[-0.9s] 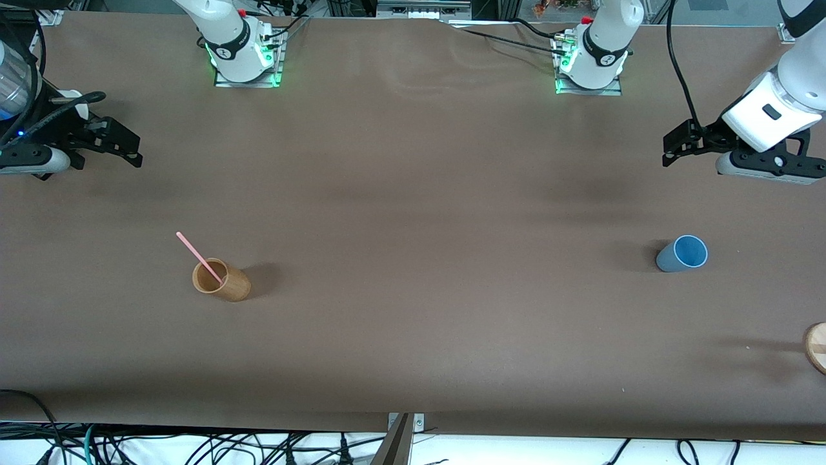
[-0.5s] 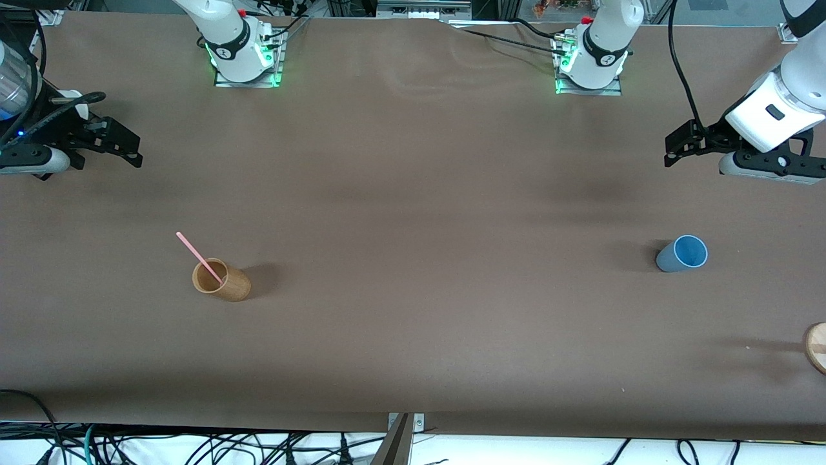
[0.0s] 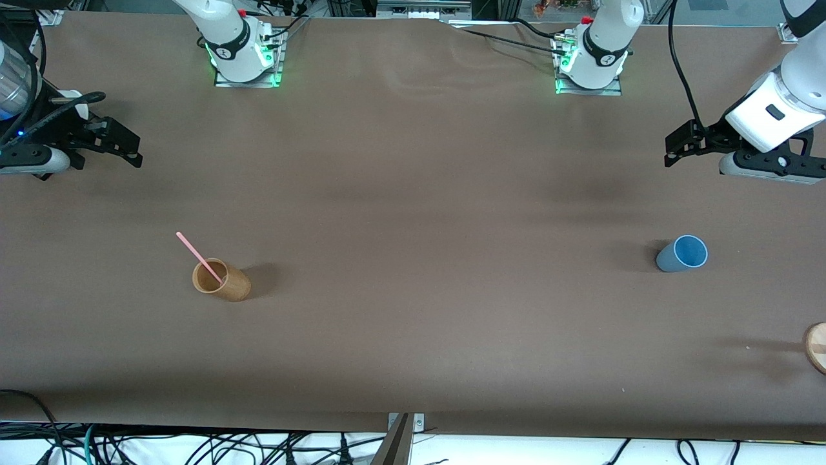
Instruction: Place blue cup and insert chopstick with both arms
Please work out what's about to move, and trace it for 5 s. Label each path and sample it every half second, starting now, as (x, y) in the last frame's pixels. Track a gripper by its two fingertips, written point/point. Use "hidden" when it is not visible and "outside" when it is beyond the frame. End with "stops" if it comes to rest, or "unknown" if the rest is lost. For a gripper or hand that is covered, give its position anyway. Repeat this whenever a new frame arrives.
blue cup: (681, 253) (681, 253) (681, 253) (681, 253) (681, 253) (681, 253) (681, 253) (681, 253) (680, 253) (650, 251) (620, 250)
robot's left gripper: (668, 162)/(718, 169) (668, 162)/(719, 169) (669, 163)/(719, 169) (669, 163)/(719, 169) (669, 163)/(720, 170) (684, 175)/(733, 179) (711, 223)/(756, 229) (693, 248)/(734, 256) (685, 246)/(719, 253) (689, 250)/(695, 251) (678, 250)/(680, 250)
robot's right gripper: (85, 164)/(138, 163) (84, 164)/(137, 163) (83, 164)/(136, 163) (89, 169)/(141, 164) (112, 182)/(161, 174) (143, 211)/(189, 200) (152, 242)/(196, 224) (174, 270)/(212, 250) (184, 269)/(219, 249) (188, 264)/(215, 248) (194, 260)/(202, 255)

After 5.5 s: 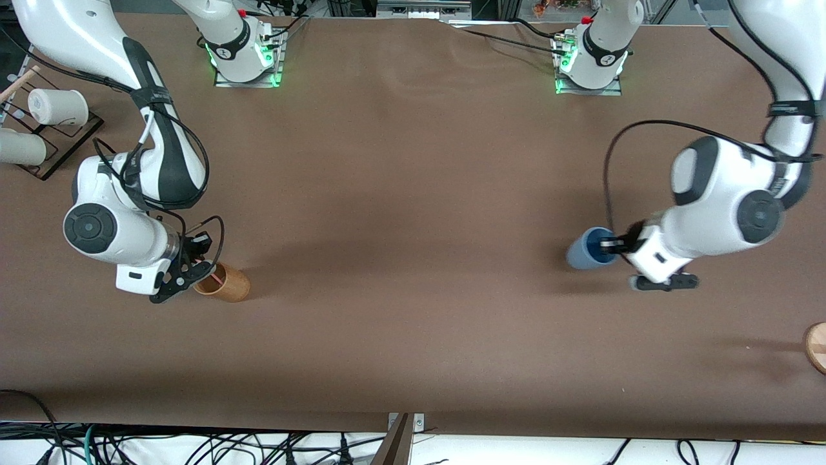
blue cup: (591, 248) (516, 232) (451, 218) stops
pink chopstick: (205, 266) (186, 241) (178, 218) (254, 212) (333, 202) (421, 177) (450, 181) (456, 192) (457, 204) (458, 216) (460, 229)
robot's left gripper: (607, 249)/(610, 249) (493, 221)/(495, 220) (461, 217)/(463, 217) (461, 212)/(486, 208) (553, 205)/(599, 208) (644, 191)/(696, 198) (666, 159)/(717, 162) stops
robot's right gripper: (196, 259)/(199, 257) (173, 238)/(176, 236) (144, 189)/(148, 186) (219, 191)/(223, 189) (324, 169)/(327, 169) (414, 144)/(418, 144) (450, 147)/(453, 147) (455, 161)/(459, 161) (435, 179)/(462, 181) (318, 219)/(363, 218) (177, 202)/(224, 195)

